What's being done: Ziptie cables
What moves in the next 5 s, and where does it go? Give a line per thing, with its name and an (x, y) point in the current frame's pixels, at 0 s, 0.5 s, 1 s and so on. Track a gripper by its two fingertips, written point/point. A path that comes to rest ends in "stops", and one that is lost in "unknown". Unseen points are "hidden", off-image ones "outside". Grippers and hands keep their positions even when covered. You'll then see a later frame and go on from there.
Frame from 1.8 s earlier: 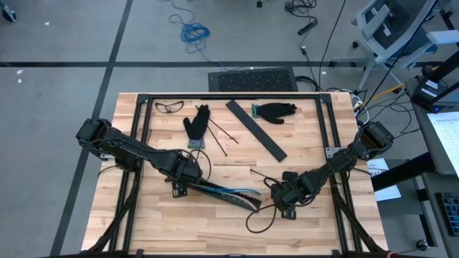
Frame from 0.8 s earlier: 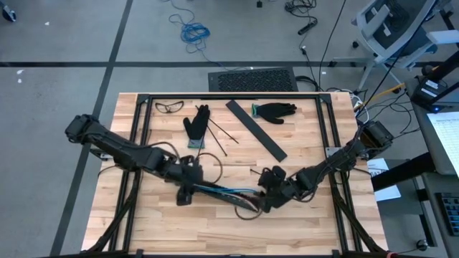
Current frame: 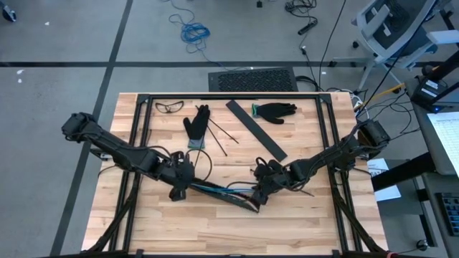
multicolored cable bundle: (217, 189) (217, 189) (217, 189) (217, 188) (217, 187) (219, 189) (221, 190) (224, 193) (225, 195) (224, 194) (220, 186)
black zip tie with looped end: (196, 160) (196, 160) (196, 160) (196, 160) (198, 160) (202, 159) (207, 160) (213, 164) (214, 166) (210, 163) (201, 159)
robot's right gripper: (253, 187)/(256, 180) (255, 190)/(258, 183) (253, 193)/(256, 186) (253, 190)/(255, 187) (256, 192)/(256, 192) (257, 199)/(257, 199) (265, 204)/(265, 204) (270, 209)/(270, 209) (273, 216)/(276, 211) (275, 217)/(278, 209) (256, 196)/(259, 187)

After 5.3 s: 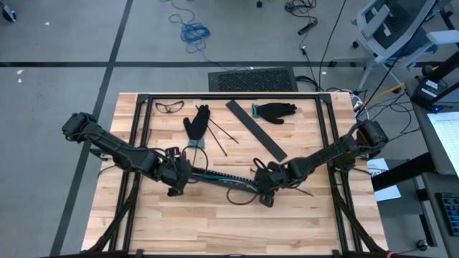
robot's left gripper: (185, 167)/(186, 177) (185, 167)/(186, 176) (185, 166)/(187, 176) (184, 166)/(186, 175) (184, 163)/(186, 172) (168, 164)/(169, 173) (171, 174)/(170, 183) (173, 170)/(172, 179) (177, 173)/(176, 179) (179, 174)/(177, 180) (178, 176)/(178, 177)
robot's right gripper: (259, 191)/(260, 186) (265, 192)/(265, 191) (276, 189)/(276, 189) (264, 182)/(265, 180) (261, 180)/(264, 174) (261, 180)/(264, 174) (261, 180)/(264, 174) (259, 180)/(262, 174) (258, 180)/(261, 174) (258, 180)/(261, 174) (266, 193)/(268, 187)

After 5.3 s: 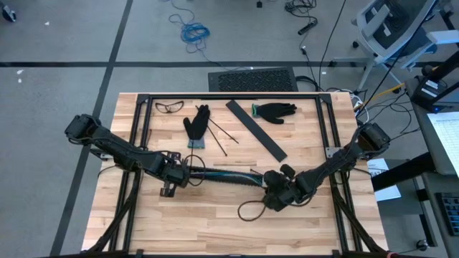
black slotted cable duct: (217, 176) (217, 177) (217, 179) (217, 179) (217, 180) (217, 180) (217, 180) (218, 181) (220, 187) (221, 194) (217, 195)
multicolored cable bundle: (217, 175) (217, 177) (217, 179) (217, 179) (217, 179) (217, 180) (217, 180) (218, 181) (219, 189) (219, 196) (215, 197)
black zip tie with looped end: (192, 153) (192, 155) (191, 157) (191, 157) (191, 157) (191, 157) (192, 157) (194, 159) (193, 168) (192, 176) (186, 179)
robot's right gripper: (263, 186)/(267, 180) (265, 186)/(267, 181) (264, 186)/(267, 181) (254, 176)/(257, 172) (251, 181)/(253, 178) (251, 184)/(253, 180) (252, 185)/(254, 181) (257, 184)/(257, 183) (259, 185)/(259, 185) (260, 183)/(260, 183) (249, 186)/(252, 180)

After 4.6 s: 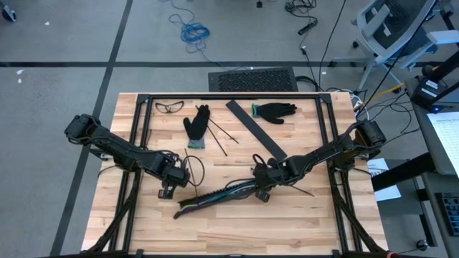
black zip tie with looped end: (192, 178) (185, 180) stops
robot's left gripper: (175, 179)/(175, 181) (173, 178)/(173, 180) (172, 176)/(172, 178) (178, 187)/(179, 189) (161, 210)/(162, 210) (162, 220)/(162, 220) (166, 229)/(166, 229) stops
robot's right gripper: (258, 183)/(258, 182) (248, 185)/(251, 178) (239, 175)/(242, 169) (250, 159)/(254, 152) (258, 163)/(262, 155) (260, 163)/(263, 155) (261, 160)/(266, 153) (260, 172)/(264, 165) (262, 165)/(268, 159) (258, 167)/(263, 161) (256, 169)/(261, 163)

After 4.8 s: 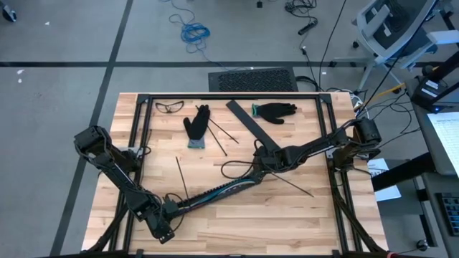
multicolored cable bundle: (214, 194) (214, 195) (216, 195) (214, 195) (210, 190) (215, 186) stops
black zip tie with looped end: (183, 181) (182, 183) (186, 185) (186, 184) (185, 173) (192, 165) stops
robot's left gripper: (165, 229)/(165, 229) (166, 228)/(166, 228) (171, 224)/(171, 224) (164, 221)/(164, 221) (153, 201)/(153, 201) (164, 189)/(164, 189) (160, 177)/(160, 178) (175, 147)/(176, 147) (198, 128)/(198, 128) (193, 101)/(193, 101) (197, 99)/(197, 99)
robot's right gripper: (255, 168)/(261, 162) (255, 171)/(260, 166) (251, 172)/(257, 167) (251, 172)/(256, 166) (254, 162)/(259, 156) (255, 162)/(260, 155) (260, 156)/(265, 149) (268, 131)/(274, 125) (247, 104)/(252, 99) (240, 92)/(244, 87) (237, 95)/(242, 92)

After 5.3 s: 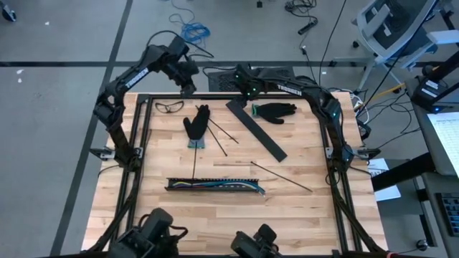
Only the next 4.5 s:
robot's right gripper: (239, 104)/(246, 98) (241, 114)/(252, 107) (238, 121)/(249, 115) (241, 124)/(251, 118) (246, 129)/(253, 124) (245, 126)/(251, 121) (244, 124)/(249, 119) (242, 127)/(250, 119) (242, 128)/(250, 120) (243, 130)/(251, 122)

